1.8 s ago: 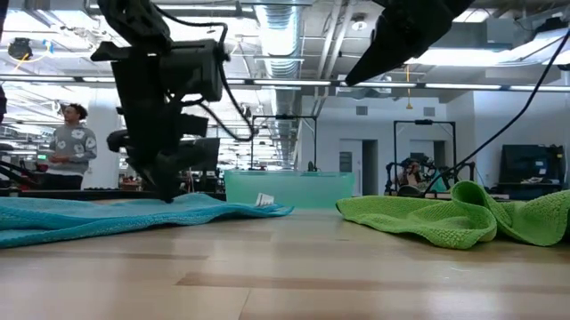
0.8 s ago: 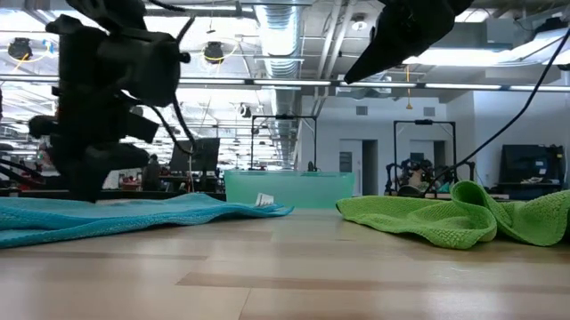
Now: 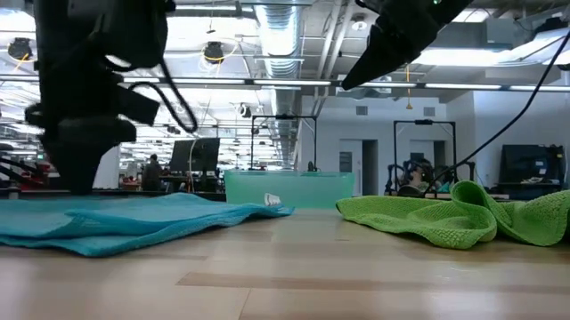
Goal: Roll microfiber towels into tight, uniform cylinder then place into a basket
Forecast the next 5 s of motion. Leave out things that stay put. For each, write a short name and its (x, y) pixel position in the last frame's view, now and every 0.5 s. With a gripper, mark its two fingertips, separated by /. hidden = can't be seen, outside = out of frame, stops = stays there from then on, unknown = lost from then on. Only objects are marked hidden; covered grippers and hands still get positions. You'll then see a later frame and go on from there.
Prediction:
blue microfiber towel: (127, 220) (127, 220) (127, 220) (134, 222) (146, 224) (148, 225) (148, 225) (148, 225) (176, 220) (191, 218) (191, 218)
robot's left gripper: (82, 195)/(85, 198) (170, 180)/(172, 180) (188, 177)/(191, 176) (192, 223)/(195, 223) (235, 207)/(238, 205) (203, 125)/(205, 123) (184, 124)/(186, 123) (180, 132)/(182, 131) (179, 133)/(181, 132) (177, 134)/(178, 134) (175, 135)/(177, 135)
robot's right gripper: (344, 86)/(344, 87) (343, 85)/(343, 86) (343, 85)/(343, 86) (344, 86)/(344, 87) (343, 86)/(343, 87) (316, 75)/(316, 78) (284, 135)/(284, 136) (265, 191)/(265, 191) (285, 209)/(286, 207) (294, 202)/(295, 198) (316, 123)/(315, 123)

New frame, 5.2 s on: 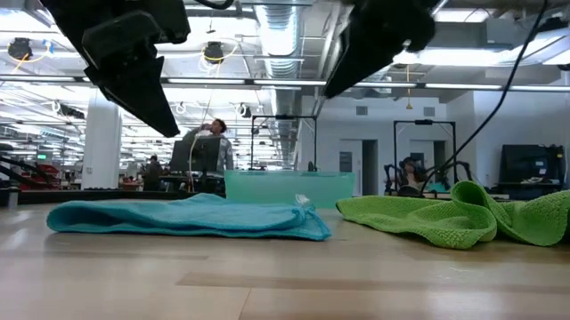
blue microfiber towel: (191, 218) (191, 218) (191, 218) (191, 218) (191, 218) (191, 218) (191, 218) (194, 218) (197, 218) (201, 212) (195, 177)
robot's left gripper: (175, 135)/(177, 134) (163, 138)/(160, 137) (118, 88)/(92, 76) (108, 2)/outside (72, 115)/(20, 114) (93, 160)/(55, 171) (106, 192)/(77, 209) (107, 225)/(83, 246) (96, 236)/(92, 239) (82, 209)/(82, 209) (34, 125)/(34, 125)
robot's right gripper: (329, 94)/(327, 94) (422, 108)/(414, 104) (397, 79)/(392, 80) (362, 92)/(358, 94) (346, 49)/(332, 59) (299, 157)/(282, 141) (297, 200)/(277, 192) (300, 238)/(284, 228) (297, 238)/(296, 238) (311, 233)/(310, 233) (308, 149)/(306, 149)

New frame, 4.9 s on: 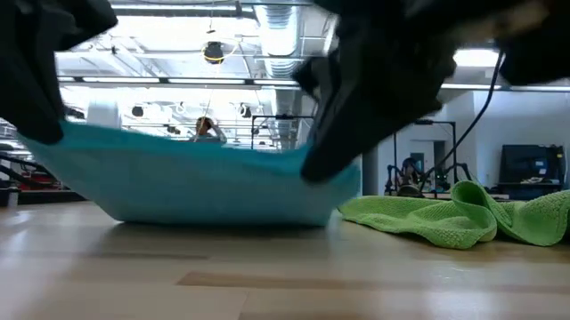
blue microfiber towel: (198, 183) (186, 154) (189, 156) (201, 178) (207, 191) (203, 192) (200, 194) (204, 201) (200, 208) stops
robot's left gripper: (52, 140)/(52, 140) outside (94, 73)/(94, 73) (132, 125)/(132, 125) (137, 147)/(137, 147) (133, 149)/(130, 154) (108, 103)/(102, 112) (156, 117)/(151, 126) (175, 177)/(172, 188) (175, 190)/(172, 200) (170, 110)/(166, 116)
robot's right gripper: (309, 172)/(308, 172) (289, 59)/(288, 59) (294, 117)/(294, 117) (298, 148)/(298, 148) (293, 162)/(293, 162) (291, 166)/(291, 165) (285, 167)/(285, 166) (282, 167)/(283, 167) (280, 165)/(285, 159) (327, 170)/(327, 160) (386, 123)/(383, 113)

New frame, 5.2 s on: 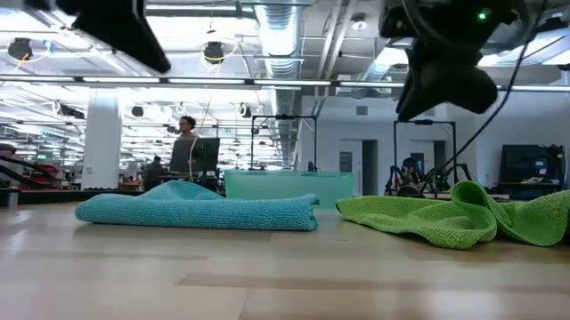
robot's left gripper: (169, 68)/(167, 70) (191, 100)/(192, 100) (197, 167)/(195, 163) (180, 202)/(182, 198) (190, 192)/(194, 192) (220, 159)/(222, 155) (247, 209)/(249, 206) (242, 233)/(236, 234) (206, 183)/(196, 190) (178, 187)/(167, 195) (173, 202)/(162, 210)
robot's right gripper: (401, 120)/(400, 111) (369, 115)/(370, 117) (334, 161)/(331, 165) (321, 157)/(318, 162) (328, 164)/(325, 168) (332, 167)/(329, 171) (335, 169)/(331, 172) (337, 172)/(333, 174) (312, 150)/(308, 152) (279, 93)/(274, 98) (248, 161)/(247, 160)

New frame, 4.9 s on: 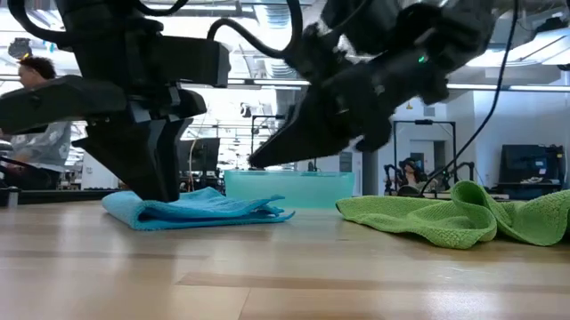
blue microfiber towel: (194, 210) (194, 210) (195, 210) (195, 210) (199, 210) (215, 210) (227, 212) stops
robot's left gripper: (174, 202)/(163, 209) (173, 202)/(161, 210) (170, 203)/(158, 210) (172, 210)/(159, 217) (149, 230)/(136, 238) (131, 216)/(120, 224) (135, 208)/(123, 215) (129, 159)/(118, 164) (160, 86)/(147, 89) (149, 98)/(133, 100) (148, 109)/(131, 110)
robot's right gripper: (251, 160)/(249, 159) (254, 192)/(253, 189) (266, 216)/(265, 213) (266, 216)/(266, 214) (269, 219)/(271, 219) (277, 222)/(281, 227) (282, 199)/(286, 206) (316, 96)/(313, 105) (366, 92)/(356, 90) (335, 167)/(328, 157) (323, 169)/(316, 158)

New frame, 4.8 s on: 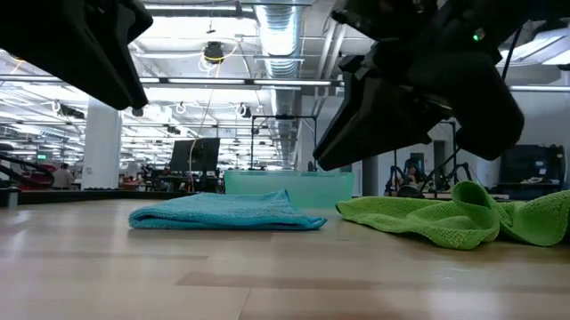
blue microfiber towel: (227, 212) (227, 212) (227, 212) (227, 212) (227, 212) (227, 212) (222, 207) (210, 195) (206, 192) (208, 193) (219, 200)
robot's left gripper: (145, 106)/(130, 107) (148, 122)/(125, 123) (157, 169)/(136, 187) (163, 206)/(142, 232) (168, 211)/(151, 234) (154, 234)/(144, 245) (112, 227)/(111, 228) (90, 163)/(89, 163) (97, 142)/(96, 142) (113, 182)/(113, 182) (143, 185)/(143, 185)
robot's right gripper: (323, 165)/(317, 156) (320, 178)/(310, 164) (304, 217)/(293, 196) (298, 230)/(289, 209) (298, 235)/(291, 218) (295, 232)/(293, 229) (301, 228)/(300, 227) (313, 184)/(313, 184) (294, 154)/(294, 154) (284, 163)/(284, 164) (292, 195)/(292, 195)

